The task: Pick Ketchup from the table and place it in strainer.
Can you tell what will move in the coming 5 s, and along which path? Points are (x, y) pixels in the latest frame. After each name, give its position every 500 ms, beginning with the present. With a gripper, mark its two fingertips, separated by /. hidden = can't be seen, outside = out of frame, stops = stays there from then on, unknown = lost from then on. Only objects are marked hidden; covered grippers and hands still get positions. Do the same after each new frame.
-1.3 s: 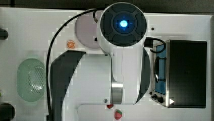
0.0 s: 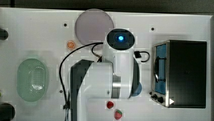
red ketchup bottle: hidden (104, 73) hidden hidden hidden hidden hidden hidden (31, 77) (33, 79) (35, 80)
gripper: (120, 80)/(104, 71) (118, 74)/(102, 72) (116, 69)/(102, 70) (115, 73)/(101, 75) (111, 74)/(100, 76) (112, 70)/(102, 71) (105, 65)/(92, 67) (65, 67)/(51, 69) (34, 81)/(21, 82) (39, 82)/(23, 81) (39, 82)/(22, 78)

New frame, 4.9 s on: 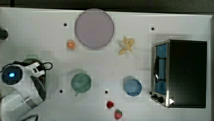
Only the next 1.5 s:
gripper: (40, 82)/(24, 79) (32, 83)/(11, 78) (59, 75)/(36, 63) (122, 67)/(108, 48)

